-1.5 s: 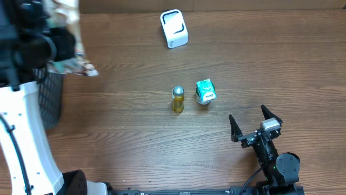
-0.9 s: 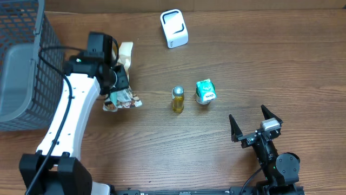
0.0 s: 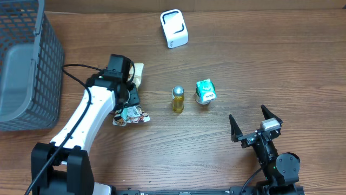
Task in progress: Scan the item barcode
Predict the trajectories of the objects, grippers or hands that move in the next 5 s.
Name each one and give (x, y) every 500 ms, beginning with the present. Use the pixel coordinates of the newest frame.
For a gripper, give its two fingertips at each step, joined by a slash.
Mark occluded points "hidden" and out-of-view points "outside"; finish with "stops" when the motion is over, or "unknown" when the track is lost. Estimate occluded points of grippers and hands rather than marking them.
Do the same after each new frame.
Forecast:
robot's left gripper: (123, 103)/(134, 100) (125, 106)/(135, 103) (123, 106)/(141, 103) (117, 82)/(145, 78) (99, 65)/(129, 58) (87, 67)/(116, 59) (80, 67)/(110, 58) (70, 69)/(99, 58) (75, 76)/(103, 67) (79, 76)/(106, 66) (48, 60)/(79, 44)

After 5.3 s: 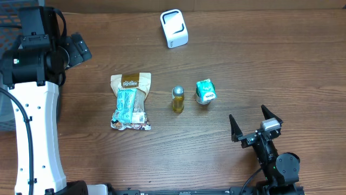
robot's right gripper: (232, 116)/(260, 107) (232, 116)/(260, 107) (232, 116)/(260, 107) (232, 116)/(260, 107) (226, 121)/(252, 108) (240, 123)/(272, 105) (237, 120)/(267, 99) (236, 120)/(266, 99) (235, 122)/(264, 101) (235, 123)/(262, 103) (230, 95)/(254, 92)

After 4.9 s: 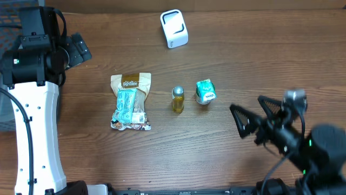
small teal tissue pack: (206, 90) (206, 90) (206, 90) (206, 90) (206, 90) (206, 90) (209, 90) (217, 90) (225, 90) (231, 95) (235, 98)
robot's right gripper: (233, 103)/(257, 96) (213, 85)/(235, 91) (217, 88)/(225, 89) (215, 87)/(223, 89) (208, 91)/(216, 92) (206, 91)/(214, 92) (205, 92)/(218, 93) (213, 92)/(213, 92) (230, 91)/(230, 91) (236, 100)/(236, 100) (239, 100)/(239, 100)

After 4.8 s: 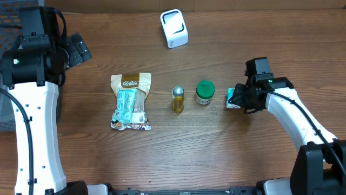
small teal tissue pack: (234, 98) (236, 98) (238, 98) (239, 98) (240, 101) (240, 105) stops
robot's right gripper: (238, 100)/(238, 100) (241, 101)/(241, 101) (243, 101)/(244, 101) (244, 100)/(244, 101) (243, 103)/(245, 104) (238, 100)/(242, 102) (239, 100)/(245, 102) (239, 102)/(245, 104) (240, 102)/(245, 105) (230, 96)/(253, 105) (233, 101)/(249, 107)

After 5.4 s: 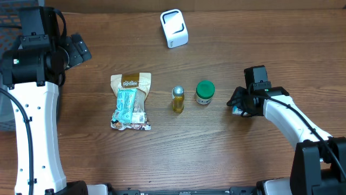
robot's right gripper: (233, 100)/(245, 105) (236, 103)/(243, 106) (235, 106)/(245, 110) (234, 93)/(251, 100) (234, 96)/(252, 102) (231, 99)/(249, 103) (226, 96)/(250, 101) (226, 96)/(250, 101) (226, 97)/(250, 102) stops

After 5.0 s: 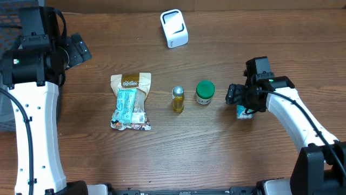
small teal tissue pack: (244, 108) (244, 108) (244, 108) (244, 108) (244, 108) (244, 108) hidden hidden hidden (243, 105) (245, 96)
robot's right gripper: (228, 98)/(249, 103) (232, 103)/(248, 107) (234, 104)/(249, 108) (230, 104)/(243, 105) (231, 106)/(243, 106) (232, 107)/(244, 108) (237, 110)/(243, 111) (240, 110)/(242, 111) (241, 111)/(241, 111) (241, 103)/(241, 103) (245, 97)/(245, 97)

